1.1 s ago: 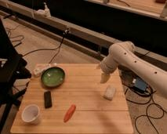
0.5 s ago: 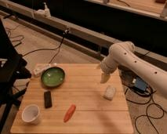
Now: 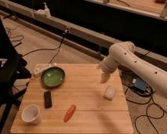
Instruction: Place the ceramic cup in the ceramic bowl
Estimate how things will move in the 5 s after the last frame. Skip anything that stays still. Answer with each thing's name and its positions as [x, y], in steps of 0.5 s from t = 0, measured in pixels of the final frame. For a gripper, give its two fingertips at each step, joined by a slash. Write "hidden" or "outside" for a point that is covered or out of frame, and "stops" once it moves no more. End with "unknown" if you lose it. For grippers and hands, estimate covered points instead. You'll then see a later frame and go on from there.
robot's right gripper: [102, 83]/[99, 69] [102, 83]/[99, 69] [102, 83]/[99, 69] [92, 84]/[85, 71] [69, 90]/[59, 79] [63, 94]/[50, 82] [61, 98]/[46, 89] [48, 105]/[31, 99] [45, 110]/[26, 106] [46, 114]/[28, 111] [46, 114]/[29, 111]

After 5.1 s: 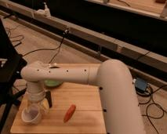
white cup: [31, 114] [31, 114] [33, 112] [35, 108] [40, 94] [46, 85] [46, 83] [49, 77] [53, 69] [54, 70] [54, 70]
robot's right gripper: [47, 114]/[30, 112] [48, 118]/[31, 115] [43, 118]/[36, 117] [41, 112]/[40, 111] [49, 96]/[48, 95] [52, 90]/[52, 89] [53, 89]/[53, 88] [56, 81]/[55, 80] [59, 73]/[58, 72] [60, 75]/[59, 74] [63, 78]/[55, 72]

